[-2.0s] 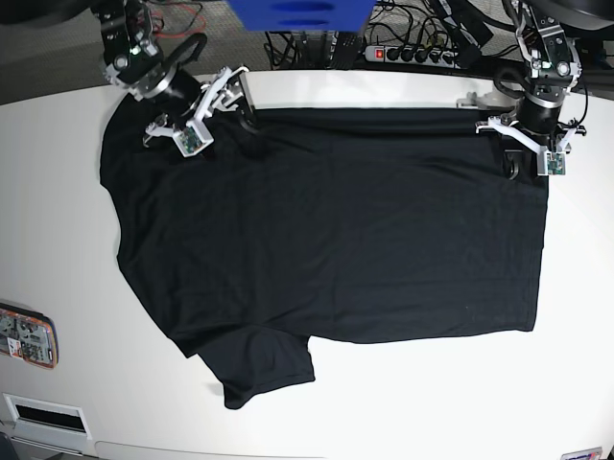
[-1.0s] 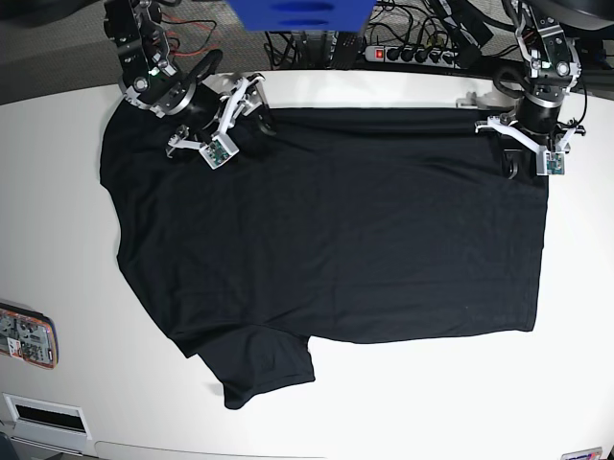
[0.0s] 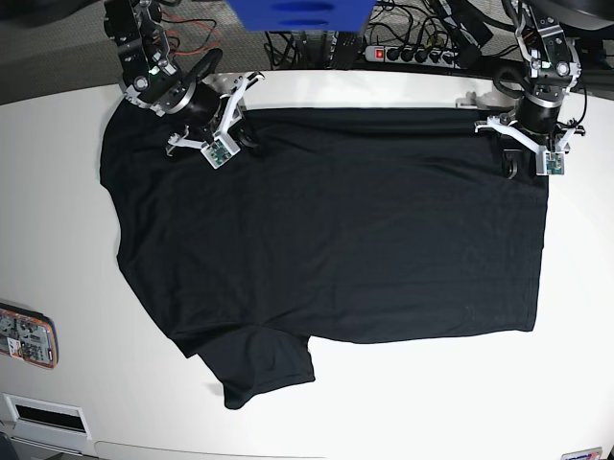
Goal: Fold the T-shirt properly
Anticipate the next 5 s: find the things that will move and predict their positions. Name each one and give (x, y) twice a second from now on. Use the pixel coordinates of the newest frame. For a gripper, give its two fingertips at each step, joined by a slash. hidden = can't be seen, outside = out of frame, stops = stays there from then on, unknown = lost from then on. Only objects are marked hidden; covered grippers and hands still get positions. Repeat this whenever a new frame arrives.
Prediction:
robot's left gripper: (534, 183)/(512, 183) (534, 183)/(512, 183) (534, 184)/(512, 184) (533, 181)/(511, 181) (533, 182)/(512, 182) (534, 183)/(512, 184) (534, 183)/(512, 184) (535, 183)/(513, 184) (535, 182)/(513, 182) (540, 180)/(518, 178) (563, 265)/(540, 264)
robot's right gripper: (239, 138)/(239, 138) (222, 161)/(211, 168) (239, 141)/(219, 155) (234, 157)/(214, 170) (235, 157)/(215, 170) (226, 154)/(219, 158) (225, 165)/(225, 165) (242, 193)/(241, 193) (224, 223)/(224, 224) (214, 224)/(206, 231) (209, 230)/(200, 237)

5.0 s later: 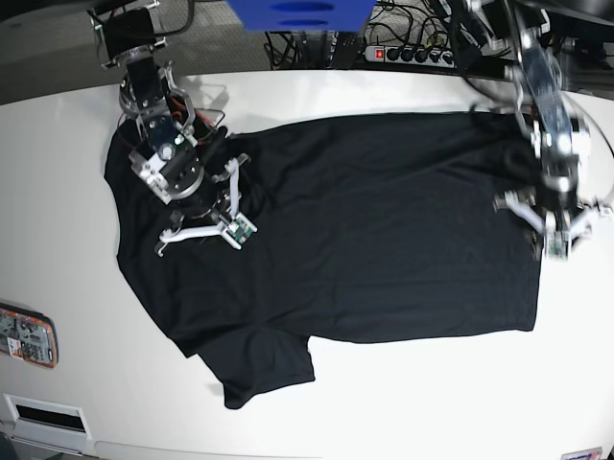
robot's left gripper: (563, 265)/(540, 264) (546, 333)/(526, 327) (527, 336)/(509, 336) (553, 300)/(535, 301) (535, 302)/(517, 304) (515, 307)/(512, 307) (523, 310)/(513, 310) (527, 317)/(515, 316) (538, 332)/(511, 331) (537, 316)/(511, 315) (531, 306)/(505, 305)
robot's right gripper: (209, 230)/(200, 237) (221, 234)/(203, 252) (232, 208)/(213, 229) (239, 190)/(219, 210) (239, 188)/(220, 209) (239, 188)/(220, 209) (239, 189)/(220, 210) (240, 189)/(220, 210) (239, 189)/(219, 210) (226, 188)/(207, 210) (228, 188)/(210, 209)

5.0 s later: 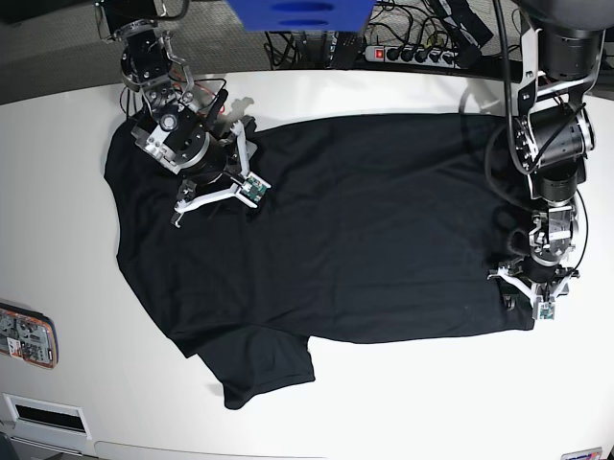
robot's left gripper: (531, 306)/(505, 305) (508, 308)/(507, 308) (510, 302)/(509, 302) (510, 300)/(509, 300) (510, 300)/(509, 300) (510, 302)/(509, 302) (506, 299)/(505, 299) (507, 300)/(506, 300) (522, 300)/(521, 300) (530, 300)/(529, 299) (519, 294)/(518, 294)
robot's right gripper: (228, 188)/(210, 209) (228, 188)/(209, 210) (212, 316)/(188, 334) (210, 339)/(188, 352) (198, 364)/(175, 365) (195, 321)/(174, 320) (222, 314)/(210, 316) (200, 303)/(200, 303) (175, 294)/(175, 294) (166, 280)/(166, 280) (212, 344)/(182, 349)

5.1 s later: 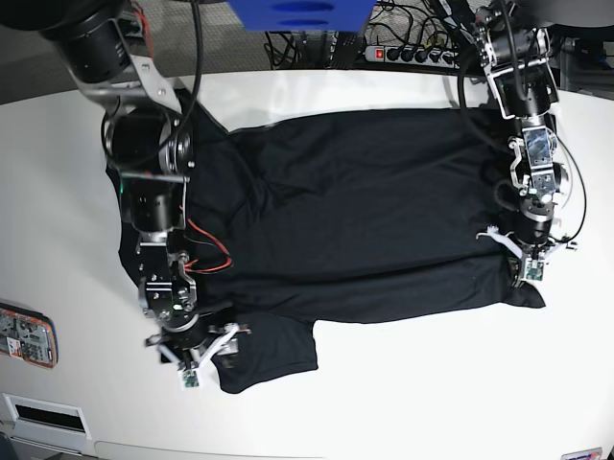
black T-shirt: (318, 222) (318, 222) (318, 222) (318, 222) (318, 222) (317, 223) (316, 222) (317, 212) (313, 200) (315, 187) (314, 182)
robot's left gripper: (519, 291)/(518, 291) (520, 292)/(519, 292) (517, 294)/(516, 293) (517, 293)/(515, 292) (517, 293)/(516, 292) (518, 304)/(517, 304) (524, 297)/(523, 297) (532, 268)/(531, 268) (534, 240)/(533, 240) (554, 227)/(552, 227) (570, 217)/(568, 217)
robot's right gripper: (219, 346)/(189, 349) (194, 333)/(164, 331) (210, 328)/(180, 327) (212, 319)/(183, 318) (201, 311)/(200, 311) (188, 299)/(187, 299) (176, 306)/(175, 306) (176, 283)/(176, 283) (174, 266)/(173, 266) (167, 242)/(167, 242) (156, 207)/(155, 207)

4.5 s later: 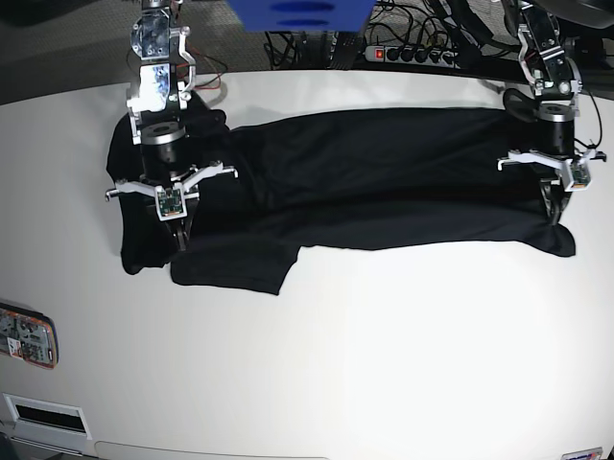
robot's left gripper: (557, 227)/(556, 227) (569, 216)/(568, 216) (552, 188)/(551, 188) (544, 162)/(543, 162) (551, 149)/(522, 150) (556, 149)/(517, 149) (540, 158)/(529, 158) (537, 158)/(536, 158) (545, 157)/(544, 157) stops
robot's right gripper: (167, 240)/(167, 240) (156, 205)/(156, 205) (151, 197)/(150, 197) (133, 188)/(133, 188) (172, 177)/(152, 181) (211, 269)/(192, 277) (221, 263)/(195, 279) (223, 285)/(197, 294) (229, 276)/(204, 283) (221, 277)/(197, 284) (196, 275)/(172, 280)

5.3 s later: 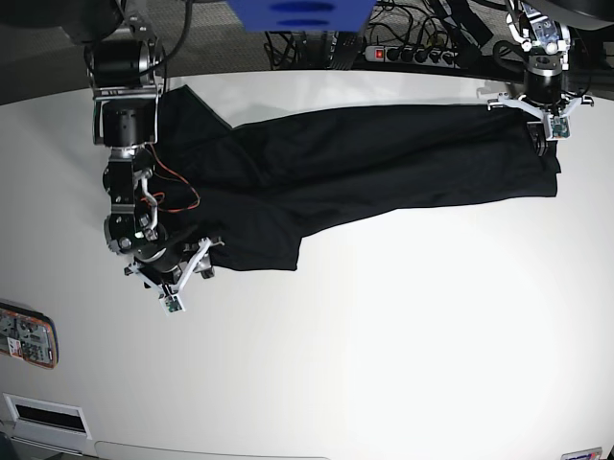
robot's right gripper: (199, 255)/(175, 261) (187, 265)/(173, 270) (193, 262)/(167, 270) (204, 250)/(173, 258) (195, 266)/(163, 275) (214, 293)/(182, 302) (195, 277)/(164, 281) (200, 266)/(168, 271) (190, 252)/(187, 252) (180, 262)/(178, 262) (179, 230)/(177, 231)

